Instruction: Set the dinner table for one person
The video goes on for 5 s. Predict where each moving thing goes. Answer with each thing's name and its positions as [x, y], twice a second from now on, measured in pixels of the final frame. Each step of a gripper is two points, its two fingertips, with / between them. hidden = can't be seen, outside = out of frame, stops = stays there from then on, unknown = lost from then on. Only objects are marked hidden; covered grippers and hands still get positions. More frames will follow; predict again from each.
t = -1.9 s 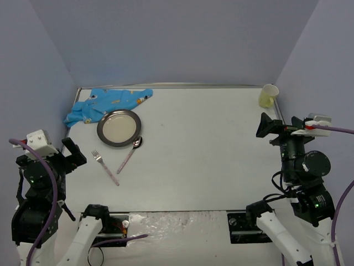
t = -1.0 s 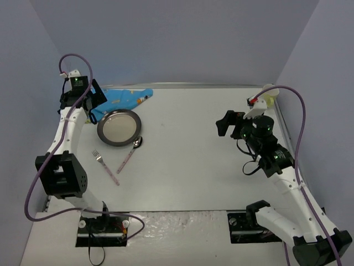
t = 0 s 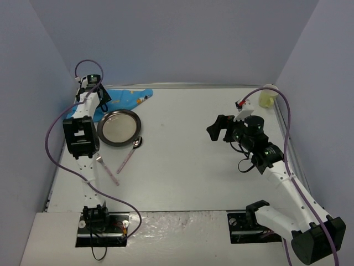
blue patterned cloth placemat: [105, 104] [108, 101] [147, 64] [189, 130] [196, 151] [196, 154] [197, 154] [198, 154] [199, 154] [201, 157] [201, 158]
robot's left gripper: [90, 112]/[104, 103] [100, 105]/[101, 105] [132, 48]/[134, 47] [170, 88]/[175, 88] [156, 132]/[172, 131] [156, 148]/[172, 149] [148, 147]/[165, 148] [147, 146]/[164, 147] [148, 147]/[165, 148] [157, 141]/[174, 142] [155, 147]/[171, 148]
robot's right gripper: [208, 128]/[226, 127] [209, 128]/[228, 126] [216, 125]/[236, 124] [233, 125]/[254, 127] [217, 134]/[236, 138] [213, 157]/[226, 161] [202, 166]/[215, 168] [207, 167]/[209, 167] [207, 158]/[208, 158] [209, 167]/[218, 168] [212, 138]/[220, 139]

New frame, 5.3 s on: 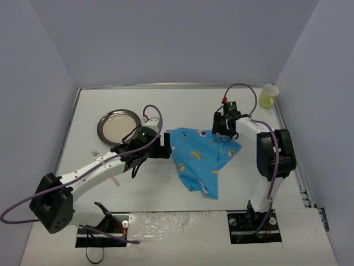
blue patterned cloth placemat: [201, 158] [201, 158] [201, 155] [189, 127] [177, 101] [183, 151] [180, 171] [180, 171] [180, 171] [180, 171] [186, 161]
robot's left gripper: [154, 148]/[170, 150] [153, 151]/[169, 153] [152, 152]/[168, 153] [133, 146]/[151, 145] [110, 134]/[129, 131] [125, 143]/[143, 142] [143, 145]/[157, 146] [162, 128]/[173, 130] [163, 134]/[175, 138] [171, 136]/[172, 136] [169, 113]/[170, 113]
robot's right gripper: [213, 133]/[221, 134] [208, 132]/[214, 132] [208, 133]/[209, 133] [171, 70]/[172, 70] [192, 52]/[193, 52] [220, 137]/[221, 137] [229, 152]/[229, 152] [230, 153]/[230, 154] [228, 156]/[229, 157] [228, 156]/[229, 157] [241, 150]/[242, 151]

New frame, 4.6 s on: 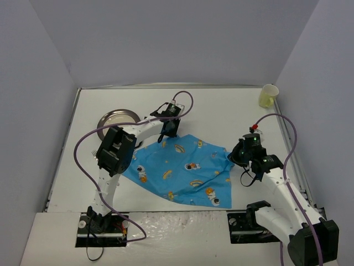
blue patterned cloth placemat: [180, 171] [187, 159] [199, 152] [202, 148] [203, 147] [202, 146] [204, 142] [206, 139] stops
robot's left gripper: [171, 136]/[172, 136] [168, 104]/[169, 104] [169, 101]/[170, 102] [169, 93]/[177, 94] [158, 91]/[177, 92] [164, 119]/[180, 121] [169, 114]/[185, 115] [171, 111]/[187, 111] [152, 98]/[171, 96] [106, 131]/[123, 120] [101, 153]/[109, 138]
robot's right gripper: [229, 156]/[230, 157] [245, 149]/[246, 149] [259, 136]/[260, 137] [262, 129]/[269, 139] [229, 122]/[247, 131] [228, 144]/[246, 152] [236, 143]/[251, 153] [239, 136]/[253, 146] [239, 115]/[256, 126] [218, 135]/[233, 140] [210, 138]/[224, 141]

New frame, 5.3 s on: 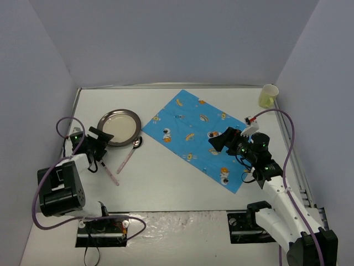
round metal-rimmed plate: [119, 127] [119, 127] [122, 126] [121, 122] [148, 116] [184, 117] [204, 121] [208, 125] [208, 128] stops
robot's left gripper: [105, 150]/[112, 136] [109, 143]/[113, 132] [113, 139]/[114, 137] [109, 134]/[110, 132] [124, 125]/[124, 123] [178, 126]/[178, 126] [189, 126]/[190, 125] [192, 129]/[193, 128] [192, 131]/[193, 130] [189, 131]/[198, 122] [178, 126]/[191, 118]
robot's right gripper: [210, 140]/[223, 142] [209, 140]/[223, 142] [209, 140]/[223, 142] [210, 140]/[224, 142] [212, 137]/[226, 138] [215, 132]/[230, 133] [218, 135]/[234, 135] [218, 136]/[235, 136] [219, 136]/[236, 137] [222, 135]/[240, 136] [233, 127]/[254, 133]

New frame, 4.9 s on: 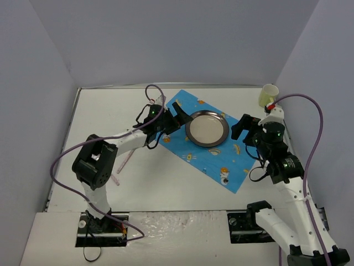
pale yellow mug: [268, 96] [268, 96] [268, 96] hidden [268, 96] [268, 96] [268, 96] [268, 96] [268, 96] [266, 98] [251, 101]
robot's left gripper: [180, 127]/[192, 118] [166, 131]/[183, 128] [122, 116]/[143, 114] [105, 127]/[126, 125] [102, 127]/[123, 125] stops
robot's right gripper: [233, 127]/[253, 132] [236, 131]/[255, 139] [246, 115]/[267, 124] [252, 103]/[273, 109] [258, 106]/[276, 111] [264, 105]/[280, 107] [265, 102]/[278, 103] [266, 102]/[273, 102] [268, 101]/[270, 101] [268, 103]/[270, 103] [252, 111]/[255, 111]

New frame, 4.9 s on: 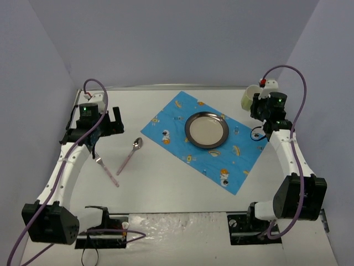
pale yellow mug: [251, 99] [253, 116] [253, 124] [258, 129] [258, 131] stops
robot's left gripper: [102, 128]/[123, 124] [102, 127]/[123, 124] [102, 127]/[123, 124] [102, 127]/[123, 124] [102, 127]/[123, 124] [102, 127]/[123, 124] [105, 127]/[126, 125] [119, 146]/[139, 146] [101, 170]/[119, 159] [101, 176]/[113, 168] [105, 172]/[107, 171]
robot's right gripper: [253, 106]/[256, 106] [254, 123]/[257, 123] [253, 131]/[256, 132] [258, 136]/[260, 136] [259, 137]/[261, 138] [256, 136]/[265, 138] [258, 115]/[280, 122] [241, 113]/[262, 116] [222, 127]/[241, 124] [217, 135]/[236, 129] [218, 136]/[238, 129]

